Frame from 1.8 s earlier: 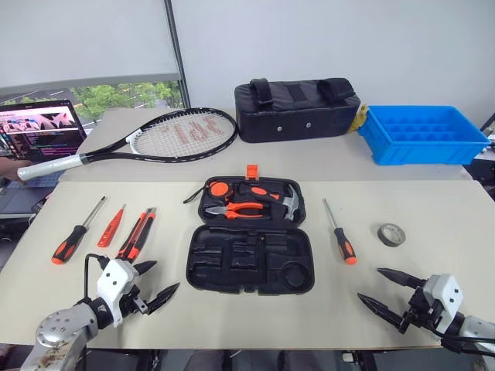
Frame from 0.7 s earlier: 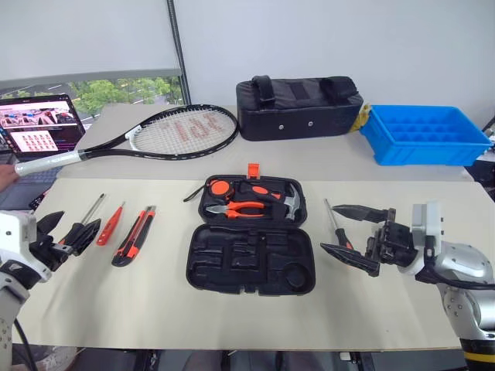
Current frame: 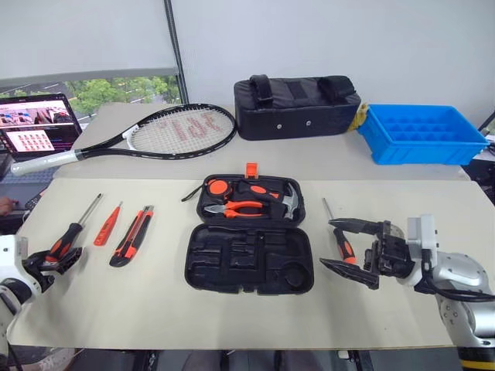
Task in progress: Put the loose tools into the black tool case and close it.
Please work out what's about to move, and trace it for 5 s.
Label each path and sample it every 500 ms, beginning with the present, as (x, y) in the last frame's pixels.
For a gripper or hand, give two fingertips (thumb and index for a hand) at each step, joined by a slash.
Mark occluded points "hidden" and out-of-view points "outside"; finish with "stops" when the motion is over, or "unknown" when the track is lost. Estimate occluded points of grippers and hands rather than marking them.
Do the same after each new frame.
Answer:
black and orange screwdriver: (71, 233) (67, 231) (149, 168) (224, 211) (252, 229) (242, 229) (239, 230) (239, 228) stops
left gripper: (49, 251)/(83, 247) (56, 249)/(68, 250) (139, 172)/(148, 182) (208, 207)/(209, 218) (234, 222)/(232, 235) (224, 223)/(221, 235) (222, 223)/(219, 239) (232, 204)/(230, 226) (245, 198)/(244, 216) (253, 220)/(253, 226) (238, 212)/(234, 237)
right gripper: (328, 222)/(319, 259) (329, 219)/(320, 257) (332, 215)/(323, 251) (351, 227)/(338, 262) (360, 231)/(344, 266) (361, 228)/(344, 264) (359, 226)/(343, 262) (357, 226)/(342, 262) (355, 228)/(340, 264) (354, 228)/(337, 262) (355, 231)/(331, 250)
human hand: (11, 211)/(17, 202) (21, 206)/(25, 198) (25, 205)/(34, 196) (18, 202)/(30, 194) (17, 203)/(27, 195) (18, 204)/(24, 197) (20, 198)/(32, 188) (39, 184)/(52, 173) (56, 175)/(67, 164) (58, 180)/(68, 168) (55, 180)/(66, 167)

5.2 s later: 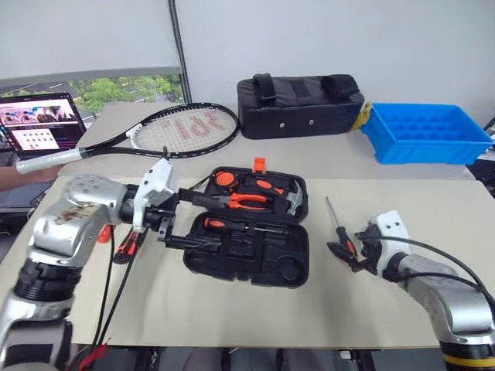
black and orange flathead screwdriver: (341, 237) (343, 234) (327, 170) (265, 230) (261, 232) (263, 238) stops
left gripper: (227, 206)/(221, 243) (224, 211)/(217, 252) (220, 201)/(213, 242) (182, 213)/(184, 254) (180, 216)/(184, 256) (183, 216)/(186, 257) (184, 215)/(187, 256) (181, 211)/(188, 248) (151, 199)/(176, 220) (101, 208)/(130, 216) (108, 213)/(124, 215)
right gripper: (355, 234)/(327, 243) (350, 236)/(340, 242) (337, 175)/(326, 184) (275, 223)/(274, 236) (272, 226)/(271, 239) (267, 218)/(271, 246) (248, 226)/(248, 232) (256, 224)/(256, 231) (266, 195)/(261, 212) (276, 185)/(265, 220) (277, 185)/(267, 220)
human hand: (53, 178)/(63, 165) (53, 177)/(64, 165) (6, 189)/(11, 179) outside outside outside outside outside outside outside outside

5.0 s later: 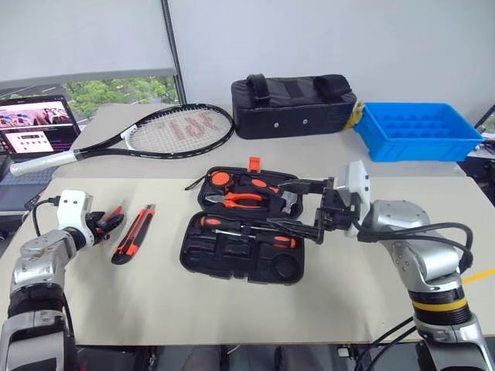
orange voltage tester pen: (108, 224) (115, 202) (203, 188) (234, 237) (229, 237) (231, 237) (232, 238) (228, 241) (227, 240) (223, 239) (220, 239)
left gripper: (108, 213)/(124, 215) (116, 194)/(126, 196) (207, 182)/(209, 192) (236, 231)/(233, 243) (232, 232)/(229, 244) (234, 233)/(231, 244) (236, 233)/(234, 245) (242, 226)/(241, 232) (246, 234)/(245, 239) (219, 205)/(228, 218) (161, 181)/(184, 197)
right gripper: (277, 185)/(267, 220) (281, 184)/(270, 219) (309, 186)/(295, 221) (324, 197)/(309, 232) (324, 201)/(310, 237) (323, 206)/(311, 243) (323, 211)/(312, 249) (321, 210)/(310, 248) (320, 208)/(309, 245) (316, 205)/(305, 243) (305, 198)/(295, 236)

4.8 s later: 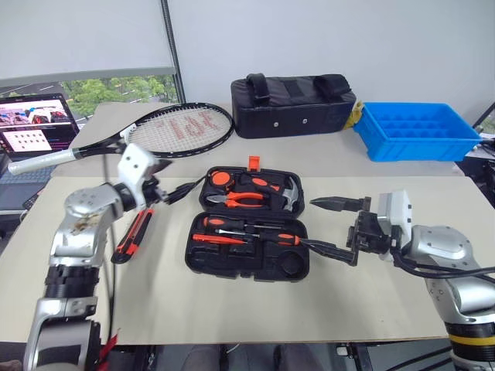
orange and black utility knife: (136, 233) (140, 232) (168, 238) (201, 245) (231, 254) (234, 259) (237, 261) (241, 264) stops
left gripper: (172, 161)/(197, 183) (145, 212)/(163, 217) (168, 228)/(180, 235) (205, 236)/(209, 250) (236, 247)/(234, 265) (239, 252)/(236, 270) (245, 236)/(243, 248) (252, 235)/(251, 241) (258, 244)/(257, 249) (259, 249)/(258, 254) (258, 254)/(255, 259)
right gripper: (309, 202)/(299, 240) (298, 193)/(289, 230) (305, 200)/(296, 236) (315, 209)/(306, 247) (324, 217)/(315, 255) (323, 213)/(315, 253) (322, 211)/(313, 250) stops

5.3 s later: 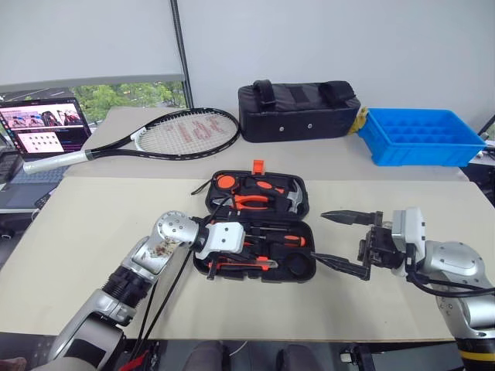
roll of black tape: (391, 231) (391, 231) (391, 231) (392, 231) (392, 231) (390, 231) (388, 231) (373, 236) (339, 247) (305, 258) (296, 264)
left gripper: (258, 254)/(255, 260) (265, 254)/(263, 260) (247, 201)/(252, 237) (245, 203)/(250, 244) (247, 206)/(251, 248) (247, 207)/(251, 250) (247, 208)/(251, 251) (247, 209)/(250, 252) (246, 211)/(248, 253) (245, 213)/(246, 254) (242, 212)/(243, 253)
right gripper: (320, 215)/(310, 254) (325, 216)/(315, 254) (382, 211)/(360, 233) (387, 220)/(375, 234) (389, 225)/(386, 230) (388, 226)/(384, 232) (386, 228)/(382, 233) (373, 235)/(368, 241) (339, 249)/(334, 255) (306, 263)/(301, 270) (293, 257)/(294, 278)

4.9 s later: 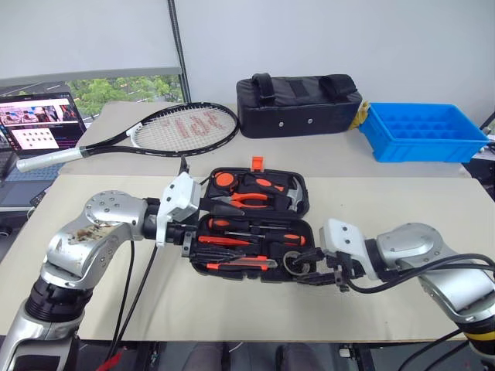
black and orange screwdriver: (242, 226) (242, 226) (242, 226) (242, 226) (238, 225) (236, 225) (239, 236) (243, 233) (247, 230) (247, 227) (242, 206)
black and orange flathead screwdriver: (273, 238) (273, 238) (273, 238) (273, 238) (268, 237) (267, 237) (273, 243) (277, 238) (280, 234) (281, 233) (273, 215)
orange voltage tester pen: (224, 241) (224, 241) (224, 241) (224, 241) (221, 241) (220, 242) (227, 256) (232, 253) (237, 250) (238, 247) (230, 223)
orange and black utility knife: (241, 264) (241, 264) (241, 264) (241, 264) (237, 264) (236, 264) (248, 276) (254, 272) (261, 268) (261, 265) (247, 241)
roll of black tape: (296, 264) (295, 264) (295, 264) (295, 264) (295, 264) (294, 264) (306, 265) (311, 260) (316, 254) (316, 252) (302, 237)
black plastic tool case: (255, 226) (255, 226) (255, 226) (255, 226) (252, 226) (250, 226) (255, 232) (259, 229) (263, 226) (264, 224) (258, 199)
left gripper: (245, 213)/(246, 254) (229, 209)/(231, 246) (231, 233)/(229, 274) (231, 235)/(230, 277) (202, 182)/(218, 196) (212, 187)/(223, 192) (207, 188)/(210, 190) (212, 193)/(217, 196) (217, 199)/(224, 202) (204, 199)/(207, 202) (204, 173)/(207, 177)
right gripper: (293, 262)/(295, 280) (294, 235)/(289, 273) (275, 264)/(273, 271) (282, 260)/(281, 266) (310, 187)/(308, 190) (300, 195)/(298, 199) (298, 193)/(295, 197) (299, 190)/(297, 194) (301, 186)/(299, 190) (302, 185)/(300, 189) (307, 171)/(306, 175)

